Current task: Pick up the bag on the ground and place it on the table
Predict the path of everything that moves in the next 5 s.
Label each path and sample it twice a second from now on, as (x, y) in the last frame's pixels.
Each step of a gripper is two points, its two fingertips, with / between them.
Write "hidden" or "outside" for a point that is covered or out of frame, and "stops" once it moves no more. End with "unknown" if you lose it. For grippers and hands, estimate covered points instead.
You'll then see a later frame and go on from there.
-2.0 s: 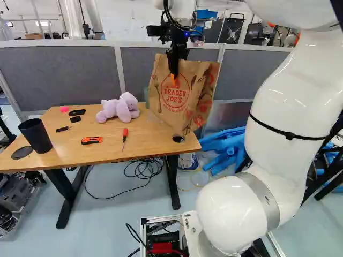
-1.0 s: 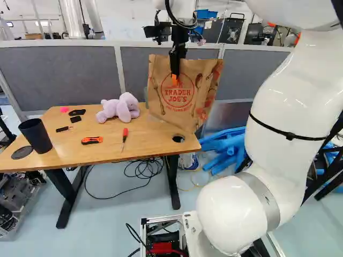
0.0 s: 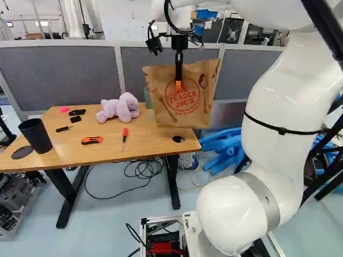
brown Trader Joe's paper bag: (182, 95) (177, 103) (176, 110) (175, 115) stops
robot's right gripper: (177, 89)/(178, 89) (173, 97)/(173, 97) (171, 104)/(171, 103) (171, 110)/(171, 109) (171, 111)/(171, 110) (170, 111)/(172, 105) (169, 110)/(172, 103) (170, 104)/(173, 97) (170, 98)/(173, 90) (171, 91)/(174, 82) (171, 84)/(174, 75)

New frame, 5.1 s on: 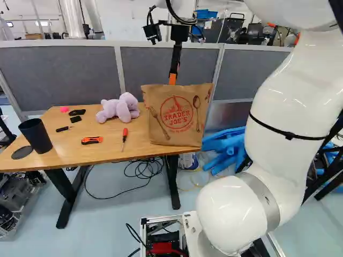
brown Trader Joe's paper bag: (176, 115) (176, 113) (174, 108) (173, 102) (171, 98) (170, 94) stops
robot's right gripper: (171, 84)/(174, 74) (171, 84)/(174, 74) (171, 84)/(174, 74) (171, 84)/(174, 74) (171, 84)/(174, 74) (171, 84)/(174, 74) (171, 84)/(174, 74) (171, 85)/(175, 75) (170, 88)/(175, 77) (169, 93)/(177, 80) (168, 98)/(179, 85)

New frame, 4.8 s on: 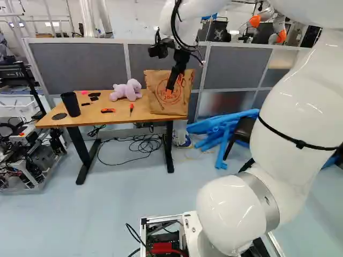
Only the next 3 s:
robot's right gripper: (168, 96)/(178, 83) (168, 101)/(181, 88) (169, 106)/(185, 94) (171, 109)/(190, 100) (173, 112)/(194, 105) (175, 113)/(197, 110) (176, 115)/(199, 113)

